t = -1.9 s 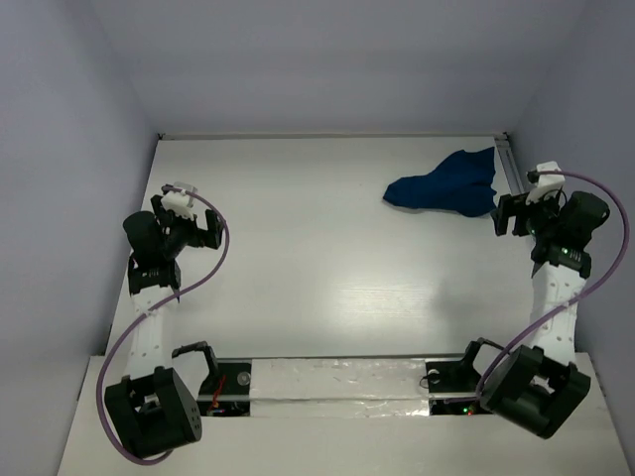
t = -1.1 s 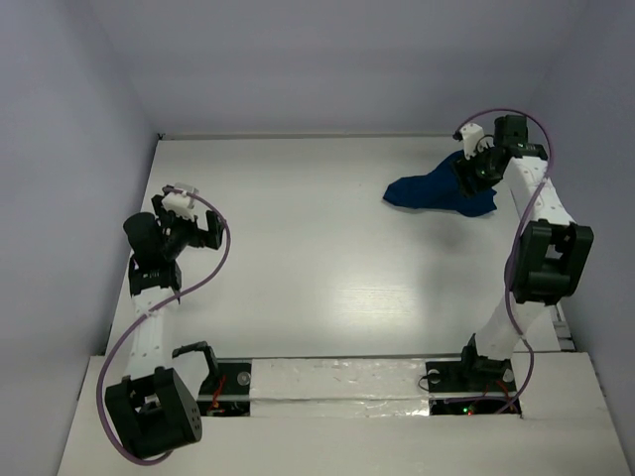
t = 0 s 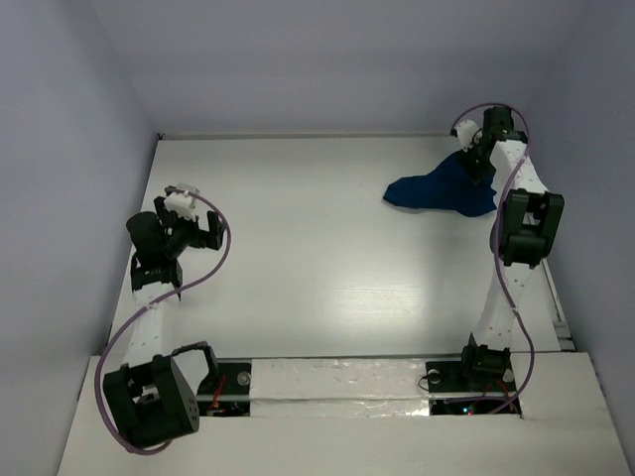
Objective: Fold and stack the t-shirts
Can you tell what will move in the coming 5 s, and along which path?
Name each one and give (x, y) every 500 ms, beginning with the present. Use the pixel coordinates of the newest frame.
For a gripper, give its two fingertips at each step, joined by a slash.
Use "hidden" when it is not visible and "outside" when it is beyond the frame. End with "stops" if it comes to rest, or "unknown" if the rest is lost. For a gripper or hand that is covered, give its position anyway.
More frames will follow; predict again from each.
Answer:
blue t-shirt with Mickey Mouse print: (450, 185) (450, 185) (450, 185) (450, 185) (450, 185) (452, 184) (453, 183) (473, 207) (453, 242) (425, 249) (410, 243)
robot's right gripper: (474, 181)/(488, 171) (471, 176)/(484, 166) (470, 184)/(479, 177) (467, 189)/(479, 179) (469, 192)/(473, 189) (475, 174)/(475, 174) (465, 150)/(465, 150) (548, 86)/(548, 86) (535, 89)/(535, 89) (439, 76)/(439, 76) (442, 141)/(455, 132)

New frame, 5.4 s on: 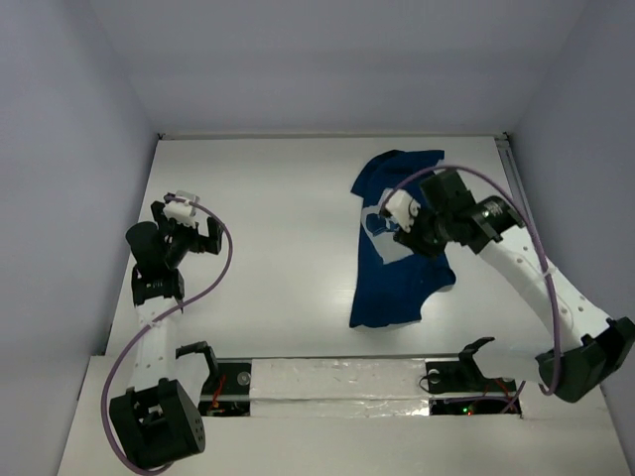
blue t-shirt with Mickey Mouse print: (399, 238) (399, 238) (399, 238) (399, 238) (399, 238) (397, 232) (404, 218) (428, 214) (434, 218) stops
robot's left gripper: (187, 213)/(223, 224) (185, 211)/(222, 223) (185, 212)/(222, 223) (186, 214)/(223, 225) (186, 214)/(223, 225) (191, 215)/(226, 227) (241, 211)/(270, 234) (295, 191)/(318, 219) (317, 195)/(337, 224) stops
robot's right gripper: (415, 250)/(422, 235) (392, 316)/(392, 302) (371, 315)/(372, 303) (370, 323)/(370, 311) (370, 326)/(370, 326) (359, 280)/(359, 280) (429, 192)/(429, 192) (506, 194)/(506, 194) (501, 213)/(511, 203) (448, 197)/(455, 188) (431, 212)/(439, 204)

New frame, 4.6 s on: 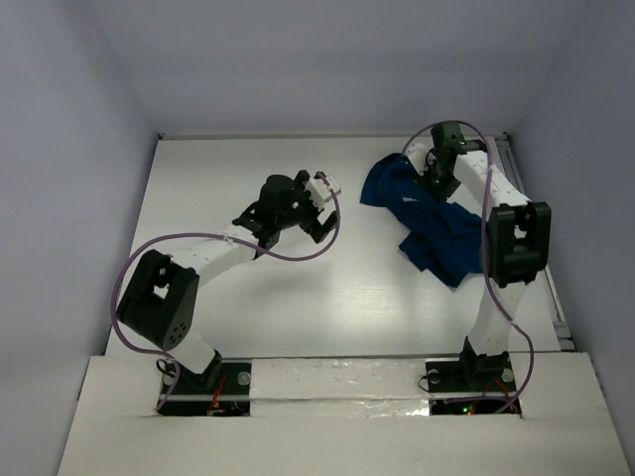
blue t-shirt with Mickey Mouse print: (435, 218) (435, 218) (435, 218) (435, 218) (449, 200) (452, 204) stops
robot's left gripper: (318, 195)/(338, 224) (317, 195)/(337, 224) (316, 196)/(337, 225) (317, 195)/(338, 224) (357, 200)/(374, 230) (407, 185)/(425, 215) (394, 189)/(409, 217) (395, 191)/(408, 218) (395, 203)/(405, 222) (397, 209)/(400, 215) (382, 205)/(383, 207)
robot's right gripper: (438, 203)/(445, 194) (434, 211)/(442, 203) (437, 214)/(444, 206) (447, 203)/(447, 203) (541, 138)/(541, 138) (536, 145)/(536, 145) (532, 151)/(532, 151) (531, 154)/(531, 154) stops

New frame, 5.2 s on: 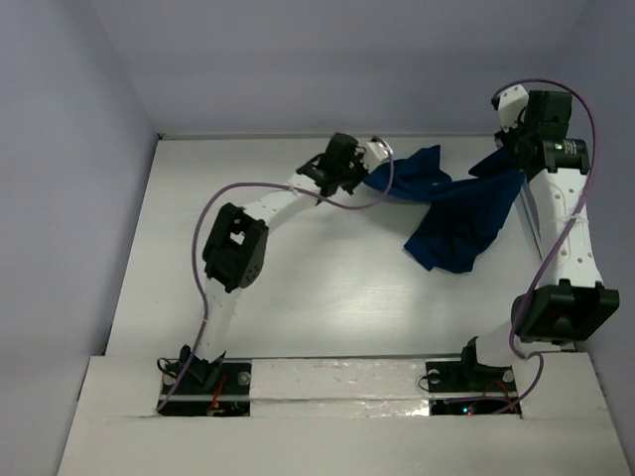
blue t-shirt with Mickey Mouse print: (454, 203) (393, 190) (361, 211) (357, 211) (372, 174) (389, 119) (363, 194) (353, 227) (351, 242) (348, 248) (347, 250)
robot's left gripper: (361, 177)/(362, 178) (319, 107)/(321, 109) (245, 111)/(248, 114) (217, 137)/(220, 140) (254, 83)/(257, 85) (244, 58)/(247, 59) (252, 168)/(254, 170) (257, 230)/(258, 233) (248, 259)/(251, 265) (256, 219)/(258, 221) (270, 206)/(272, 206)
robot's right gripper: (530, 153)/(530, 153) (509, 151)/(509, 151) (536, 178)/(536, 178) (574, 153)/(574, 153) (490, 62)/(490, 62) (499, 68)/(499, 68) (430, 198)/(430, 198) (421, 271)/(421, 270) (427, 285)/(430, 271) (398, 209)/(398, 209) (397, 210)/(397, 210)

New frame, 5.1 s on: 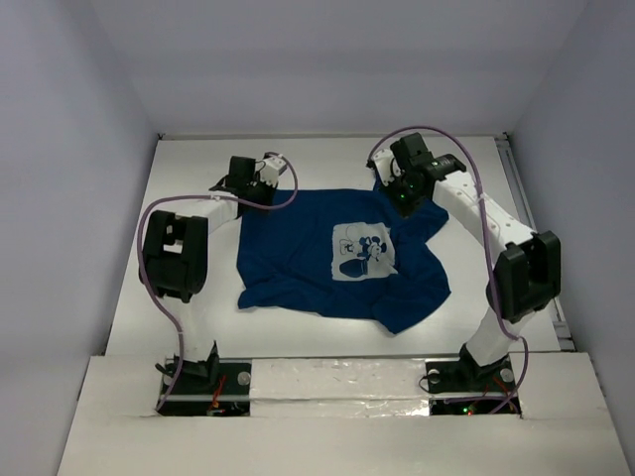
blue t-shirt with Mickey Mouse print: (347, 250) (347, 250) (329, 241) (313, 234) (308, 232) (308, 232) (310, 233) (318, 234) stops
robot's left gripper: (272, 206)/(273, 207) (267, 208)/(269, 208) (245, 195)/(246, 195) (212, 187)/(214, 187) (217, 188)/(219, 188) (218, 189)/(220, 189) stops
robot's right gripper: (398, 214)/(398, 214) (390, 230)/(390, 230) (392, 232)/(392, 232) (401, 251)/(404, 249) (393, 264)/(403, 253) (396, 263)/(405, 252) (404, 264)/(404, 264) (428, 286)/(428, 286) (435, 285)/(442, 276) (402, 210)/(403, 208) (399, 208)/(405, 203)

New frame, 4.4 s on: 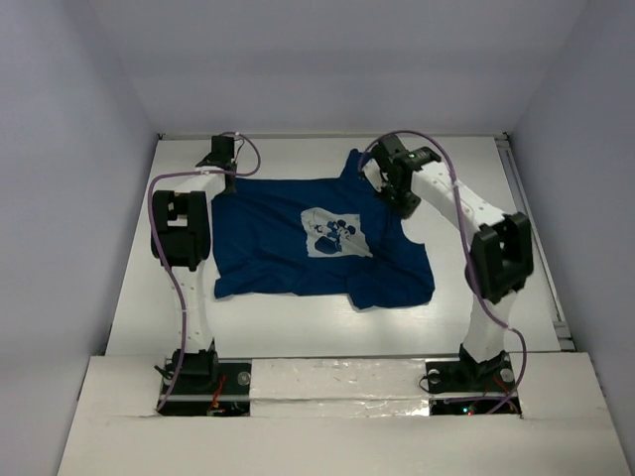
robot's left gripper: (220, 190)/(222, 190) (222, 191)/(224, 192) (222, 191)/(224, 192) (222, 193)/(224, 193) (222, 193)/(224, 193) (222, 193)/(224, 193) (222, 193)/(224, 193) (222, 194)/(224, 194) (223, 194)/(225, 194) (227, 195)/(228, 195) (234, 195)/(235, 195)
robot's right gripper: (409, 215)/(409, 215) (397, 209)/(403, 203) (408, 201)/(414, 195) (416, 208)/(423, 202) (399, 196)/(407, 191) (400, 198)/(408, 193) (404, 201)/(407, 199) (415, 207)/(415, 207) (446, 207)/(447, 207) (440, 186)/(441, 186) (394, 184)/(394, 184)

